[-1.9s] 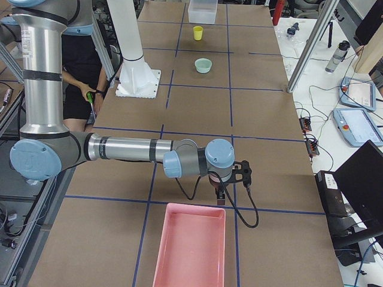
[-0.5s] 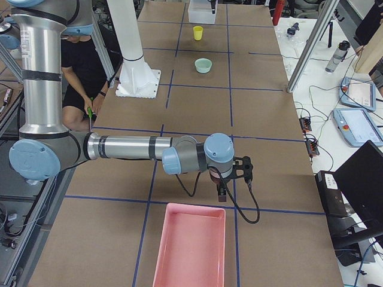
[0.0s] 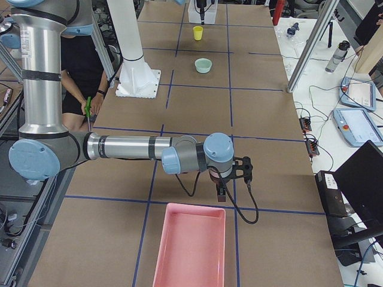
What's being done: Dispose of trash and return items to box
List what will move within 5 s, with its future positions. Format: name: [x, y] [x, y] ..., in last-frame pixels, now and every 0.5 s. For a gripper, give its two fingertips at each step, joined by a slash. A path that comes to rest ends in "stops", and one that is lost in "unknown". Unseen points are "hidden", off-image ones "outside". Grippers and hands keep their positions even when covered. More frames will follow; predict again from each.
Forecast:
yellow cup: [198, 33] [198, 33] [198, 33] [198, 33] [200, 30] [205, 23] hidden hidden hidden hidden hidden
robot's left gripper: [202, 23]/[202, 27] [199, 26]/[199, 31] [198, 28]/[197, 33] [197, 31]/[197, 33] [198, 31]/[198, 31] [203, 23]/[203, 23] [215, 7]/[215, 7] outside outside outside outside
robot's right gripper: [221, 176]/[222, 197] [221, 176]/[222, 197] [221, 175]/[222, 197] [221, 175]/[222, 196] [222, 171]/[223, 192] [219, 165]/[220, 184] [214, 158]/[215, 176] [200, 146]/[199, 163] [188, 142]/[187, 157] [180, 151]/[180, 164] [180, 156]/[180, 164]

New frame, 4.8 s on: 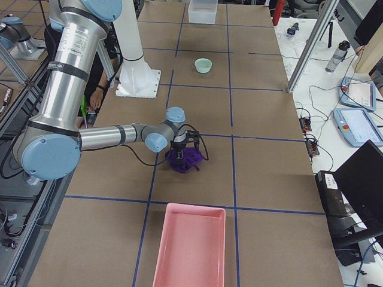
purple cloth: [184, 159] [186, 158] [189, 156] [197, 150] [203, 146] [205, 149] [206, 151] [206, 166] [205, 195] [203, 216] [199, 230]
robot's left gripper: outside outside outside outside [203, 5]/[203, 6] [201, 10]/[201, 10] [203, 9]/[201, 11] [212, 1]/[208, 5] outside [220, 3]/[218, 8] [216, 21]/[216, 24]
robot's right gripper: [180, 153]/[180, 166] [180, 157]/[180, 159] [186, 148]/[186, 151] [192, 139]/[192, 142] [200, 139]/[200, 142] [202, 139]/[202, 142] [203, 140]/[203, 143] [205, 152]/[205, 155] [205, 180]/[206, 183] [196, 221]/[197, 224] [192, 242]/[193, 246]

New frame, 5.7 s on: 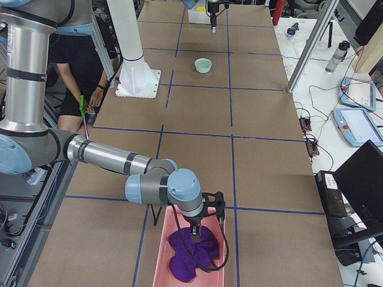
pale green bowl: [203, 65] [203, 65] [203, 65] [203, 65] [202, 65] [205, 60] [214, 46] [220, 33] [225, 23] [225, 8] hidden
robot's left gripper: [210, 35]/[211, 39] [203, 47]/[205, 52] [199, 55]/[201, 61] [199, 60]/[201, 65] [200, 63]/[200, 65] [202, 59]/[202, 60] [213, 43]/[213, 43] [219, 31]/[219, 31] [225, 20]/[225, 20] [226, 6]/[226, 6] outside
robot's right gripper: [201, 205]/[201, 229] [208, 182]/[206, 204] [212, 176]/[211, 197] [212, 172]/[211, 193] [212, 171]/[211, 192] [211, 171]/[211, 192] [209, 174]/[209, 195] [208, 177]/[208, 198] [214, 173]/[213, 194] [216, 171]/[215, 193] [217, 170]/[216, 192]

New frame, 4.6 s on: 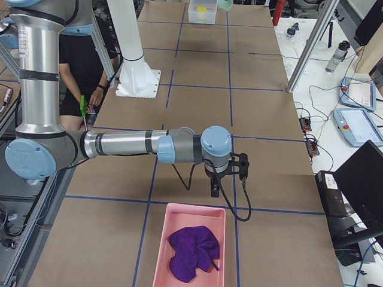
pale green bowl: [225, 4] hidden hidden hidden hidden hidden [206, 7] stops
robot's left gripper: [225, 3]/[225, 4] outside outside outside outside outside outside outside outside stops

